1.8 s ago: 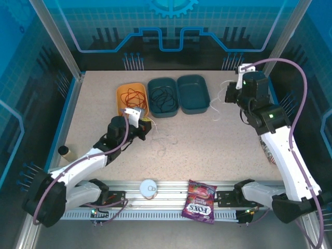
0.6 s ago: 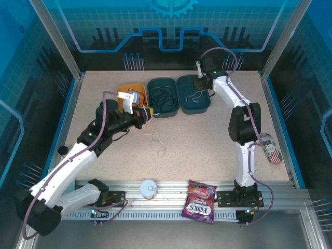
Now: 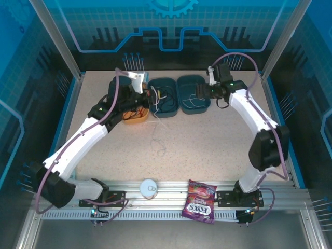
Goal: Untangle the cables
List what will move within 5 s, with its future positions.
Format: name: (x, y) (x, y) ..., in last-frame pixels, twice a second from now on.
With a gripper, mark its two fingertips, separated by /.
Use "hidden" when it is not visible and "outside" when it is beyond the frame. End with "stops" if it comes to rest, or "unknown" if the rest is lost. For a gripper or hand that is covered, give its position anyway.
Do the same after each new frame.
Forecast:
white cable: (157, 108) (171, 99) (184, 89) (192, 88) (196, 91) (195, 95) (194, 98) (192, 99) (191, 96) (190, 94) (190, 94)
robot's left gripper: (159, 93)/(159, 93) (175, 70)/(175, 70) (188, 64)/(188, 64) (192, 70)/(192, 70) (197, 79)/(197, 79) (191, 89)/(191, 89) (184, 90)/(192, 90) (181, 89)/(191, 90) (166, 77)/(183, 78) (129, 103)/(146, 99) (103, 132)/(119, 124)
robot's right gripper: (199, 92)/(215, 91) (213, 106)/(233, 107) (227, 116)/(248, 119) (230, 122)/(251, 126) (229, 122)/(250, 126) (226, 123)/(247, 126) (225, 123)/(245, 126) (224, 123)/(245, 127) (214, 124)/(234, 125) (183, 131)/(201, 126) (159, 141)/(169, 135)

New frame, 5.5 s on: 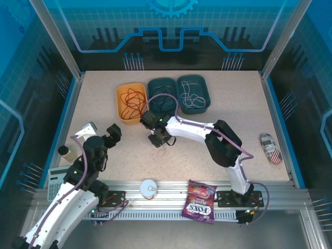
white cable: (158, 144) (158, 144) (159, 142) (165, 132) (181, 115) (191, 100) (191, 95) stops
robot's left gripper: (97, 135)/(113, 125) (99, 135)/(115, 126) (99, 135)/(115, 126) (101, 134)/(117, 125) (102, 135)/(119, 126) (104, 134)/(121, 125) (104, 134)/(121, 126) (104, 136)/(121, 128) (105, 137)/(122, 129) (105, 136)/(122, 128) (101, 136)/(119, 128)
robot's right gripper: (158, 143)/(162, 140) (158, 144)/(161, 141) (160, 142)/(161, 141) (166, 128)/(166, 127) (184, 107)/(185, 107) (195, 90)/(196, 90) (192, 84)/(192, 84) (188, 86)/(189, 86) (192, 91)/(196, 90) (190, 89)/(203, 85) (200, 102)/(218, 98)

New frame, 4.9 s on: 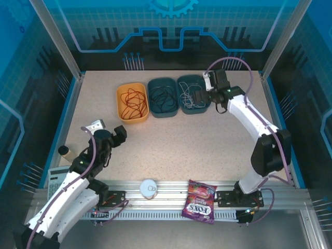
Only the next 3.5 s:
robot's left gripper: (102, 136)/(120, 128) (93, 134)/(112, 127) (88, 131)/(107, 125) (99, 123)/(116, 120) (110, 120)/(126, 120) (113, 115)/(129, 117) stops
robot's right gripper: (197, 97)/(215, 92) (213, 113)/(233, 110) (223, 118)/(243, 116) (225, 116)/(245, 115) (223, 117)/(242, 115) (218, 118)/(236, 115) (213, 120)/(230, 116) (212, 115)/(229, 111)

